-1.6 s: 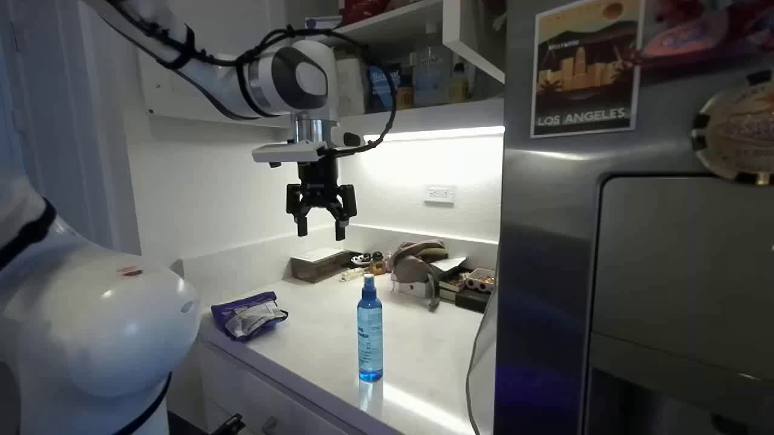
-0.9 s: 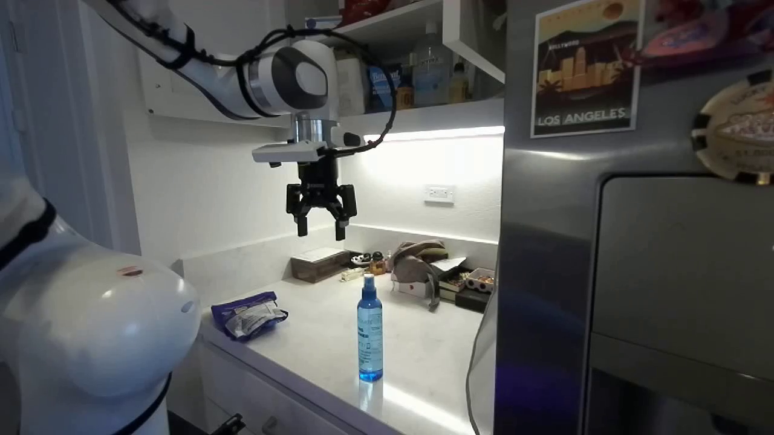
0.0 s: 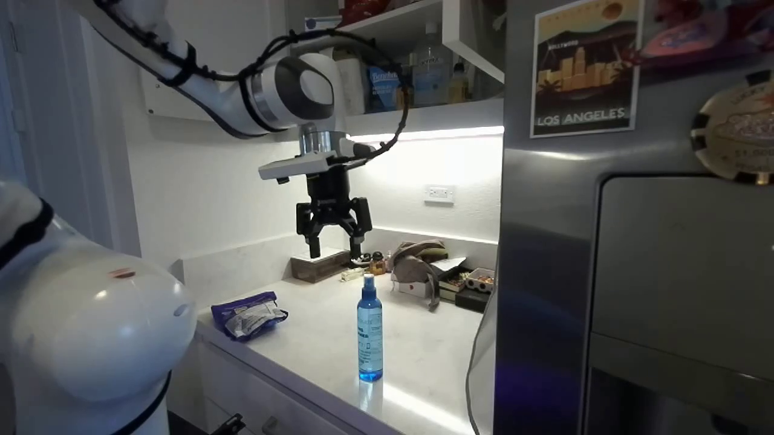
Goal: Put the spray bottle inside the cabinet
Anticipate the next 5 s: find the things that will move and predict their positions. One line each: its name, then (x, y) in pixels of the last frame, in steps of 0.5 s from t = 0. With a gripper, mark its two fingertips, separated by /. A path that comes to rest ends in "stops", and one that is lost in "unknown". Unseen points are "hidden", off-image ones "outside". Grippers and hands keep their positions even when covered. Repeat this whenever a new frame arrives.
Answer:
gripper: (356, 257)/(318, 257) (354, 282)/(311, 281) (360, 264)/(317, 265) (356, 267)/(313, 268) (362, 267)/(320, 267) (370, 278)/(330, 278) (368, 303)/(330, 303) (368, 316)/(331, 315) (375, 317)/(339, 318) (384, 312)/(349, 314) (389, 308)/(354, 308)

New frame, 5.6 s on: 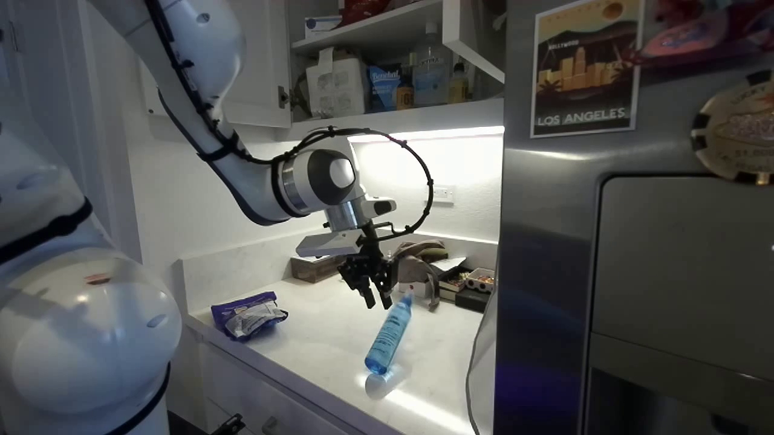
blue spray bottle: (389, 335) (413, 341) (421, 344) (425, 346) (428, 348) stops
gripper: (389, 305)/(372, 304) (384, 306)/(383, 306) (390, 343)/(371, 340) (420, 335)/(385, 329) (439, 325)/(404, 322) (444, 344)/(409, 337) (453, 340)/(417, 334) (452, 343)/(414, 336) (457, 353)/(419, 344) (459, 349)/(422, 338) (460, 350)/(424, 339)

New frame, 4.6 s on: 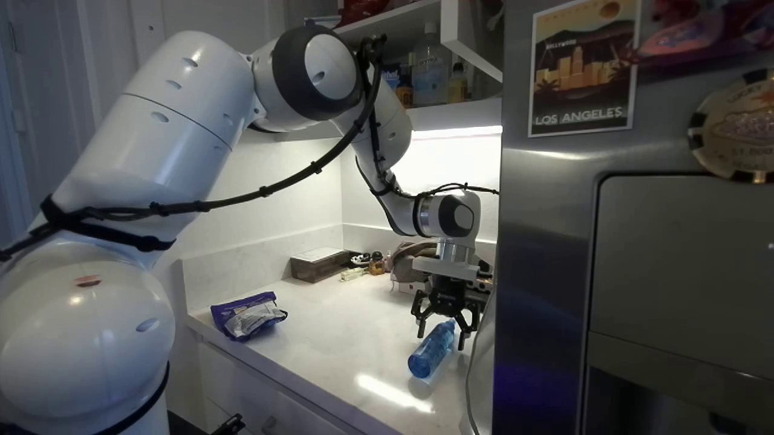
blue spray bottle: (433, 348) (433, 348) (432, 348) (427, 344) (412, 328) (394, 310) (354, 293) (316, 291) (320, 259) (322, 225) (328, 190)
gripper: (459, 349)/(422, 338) (460, 351)/(424, 339) (459, 350)/(423, 338) (445, 349)/(425, 342) (436, 343)/(417, 337) (414, 314)/(396, 310) (376, 291)/(360, 288) (345, 289)/(328, 287) (346, 264)/(329, 264) (352, 211)/(336, 212) (355, 174)/(339, 176)

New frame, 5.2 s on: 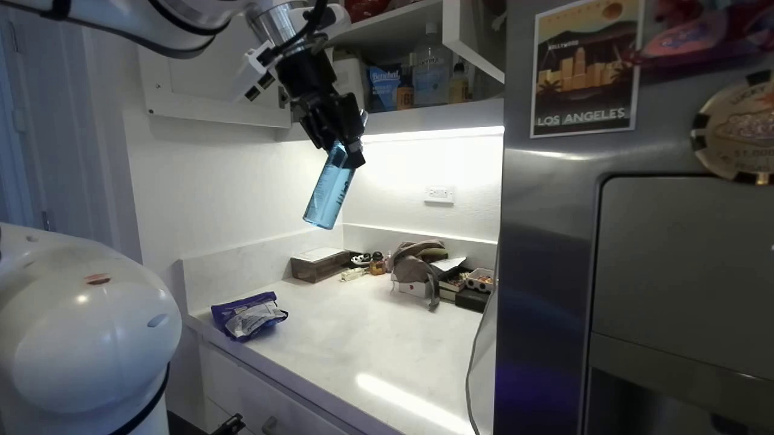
blue spray bottle: (334, 179) (367, 163) (387, 157) (399, 145) (406, 129) (413, 113) (423, 89) (430, 70) (437, 61) (446, 64) (451, 67)
gripper: (361, 165)/(346, 167) (390, 146)/(374, 150) (411, 143)/(395, 147) (417, 140)/(401, 144) (417, 139)/(401, 144) (428, 104)/(412, 110) (441, 71)/(424, 77) (446, 54)/(430, 60) (452, 38)/(436, 45) (461, 43)/(445, 49) (463, 48)/(449, 53)

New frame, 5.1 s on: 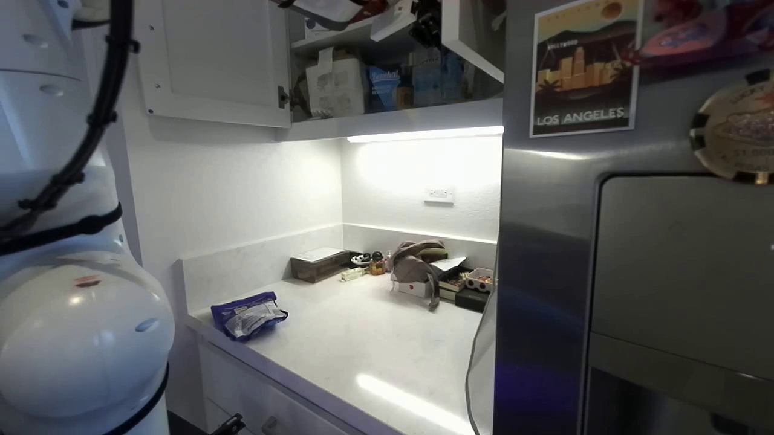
gripper: (465, 48)/(450, 54) (473, 54)/(458, 60) (476, 56)/(462, 61) (480, 55)/(464, 62) (484, 48)/(459, 60) (478, 41)/(451, 52) (460, 44)/(431, 55) (439, 46)/(405, 56) (417, 38)/(380, 48) (397, 18)/(359, 30) (400, 24)/(361, 35)

